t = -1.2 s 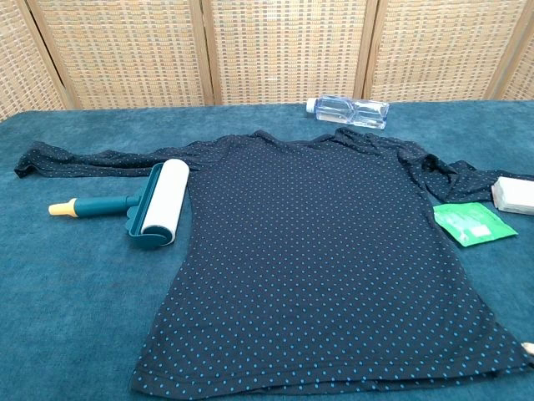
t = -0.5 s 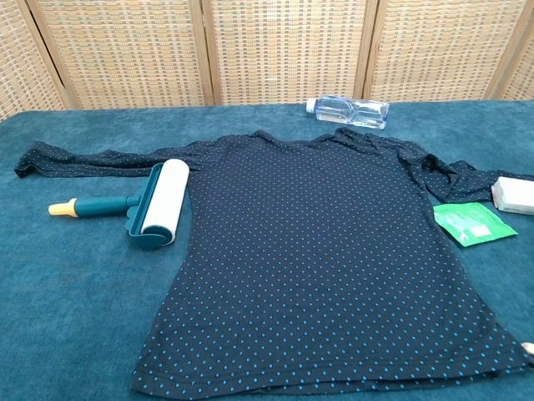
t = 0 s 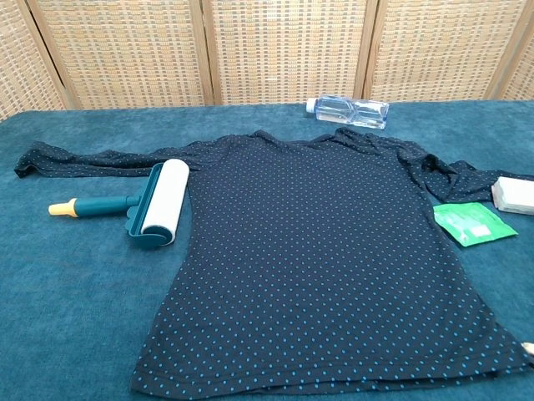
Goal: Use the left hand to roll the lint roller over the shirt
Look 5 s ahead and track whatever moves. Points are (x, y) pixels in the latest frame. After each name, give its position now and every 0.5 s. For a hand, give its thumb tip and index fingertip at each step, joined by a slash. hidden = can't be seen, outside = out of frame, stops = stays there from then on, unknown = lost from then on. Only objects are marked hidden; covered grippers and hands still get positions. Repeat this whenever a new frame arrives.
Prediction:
teal lint roller: (142, 205) (142, 205) (142, 205) (142, 205) (142, 205) (142, 205) (142, 205) (150, 196) (173, 177) (196, 175) (208, 192)
left robot hand: outside outside (18, 175)/(29, 151) (54, 190)/(62, 169) (79, 201)/(85, 180) (91, 207)/(96, 187) (96, 213)/(101, 193) (104, 207)/(108, 186) (120, 184)/(125, 162) (140, 175)/(146, 156) (155, 190)/(161, 169)

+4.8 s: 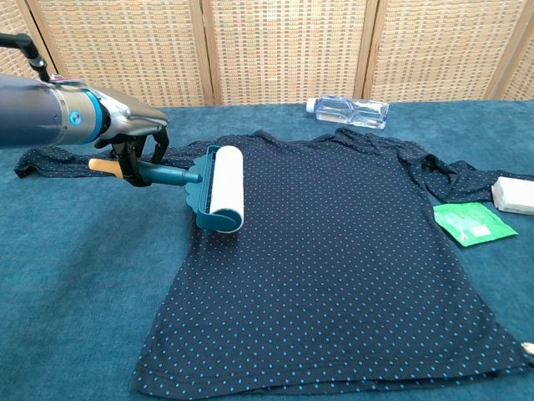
teal lint roller: (201, 185) (221, 205) (263, 208) (251, 210) (201, 201) (212, 200) (257, 210) (243, 211) (178, 201) (153, 204) (150, 206)
left robot hand: (149, 184)/(154, 163) (169, 202)/(175, 181) (211, 201)/(217, 178) (196, 207)/(203, 184) (149, 202)/(155, 180) (158, 202)/(165, 180) (201, 211)/(207, 189) (187, 211)/(192, 188) (125, 202)/(132, 179) (100, 186)/(128, 147) (86, 173)/(118, 94)

